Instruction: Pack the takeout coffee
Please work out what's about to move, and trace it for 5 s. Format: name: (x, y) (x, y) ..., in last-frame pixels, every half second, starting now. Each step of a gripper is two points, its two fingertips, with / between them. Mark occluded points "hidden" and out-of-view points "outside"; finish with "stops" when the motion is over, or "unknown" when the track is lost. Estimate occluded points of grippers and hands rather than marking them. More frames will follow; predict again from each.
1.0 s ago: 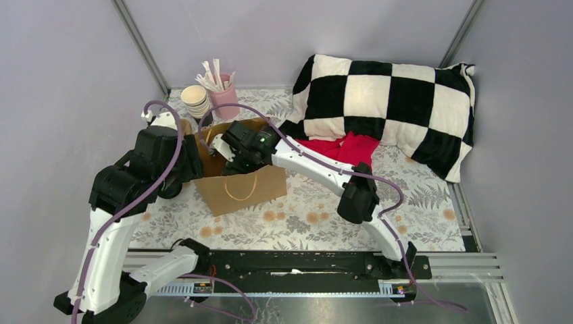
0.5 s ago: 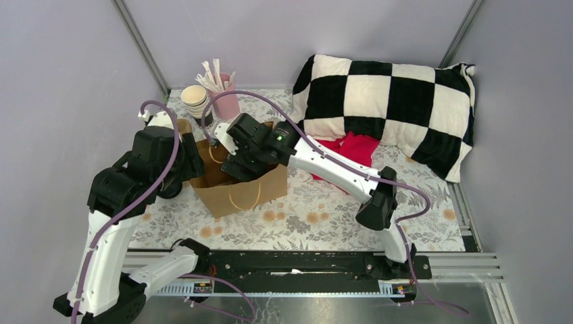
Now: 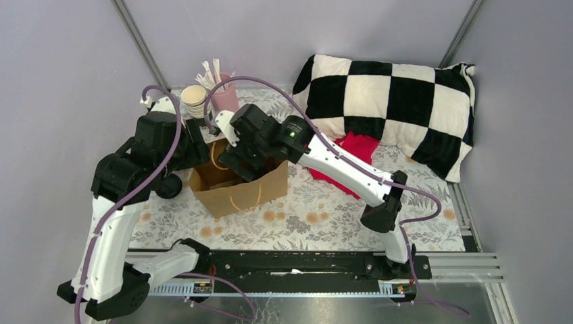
white wrapped straw: (227, 88) (227, 88) (227, 88) hidden hidden hidden hidden (216, 68) (214, 76) (207, 112) (172, 133)
robot's left gripper: (187, 153)/(208, 148) (189, 127)/(215, 118) (212, 82)/(234, 72) (217, 82)/(232, 79) (218, 82)/(228, 81) (224, 85)/(228, 84) (226, 80)/(226, 80) (211, 54)/(211, 54) (190, 64)/(190, 64) (181, 114)/(181, 114) (136, 135)/(136, 135)
robot's right gripper: (240, 172)/(254, 146) (244, 153)/(263, 125) (316, 139)/(346, 119) (333, 154)/(361, 135) (332, 156)/(359, 136) (332, 156)/(358, 135) (330, 157)/(355, 136) (327, 160)/(352, 139) (322, 162)/(348, 142) (316, 163)/(341, 144) (314, 166)/(338, 147)

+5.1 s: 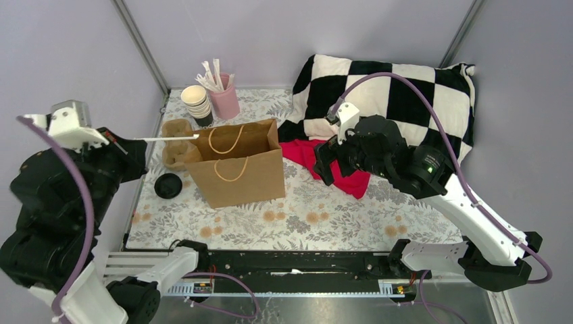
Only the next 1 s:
robot's left gripper: (145, 139)/(145, 139) (173, 131)/(175, 130) (157, 105)/(185, 98)
robot's right gripper: (314, 167)/(338, 148) (317, 167)/(341, 149) (339, 136)/(372, 126)

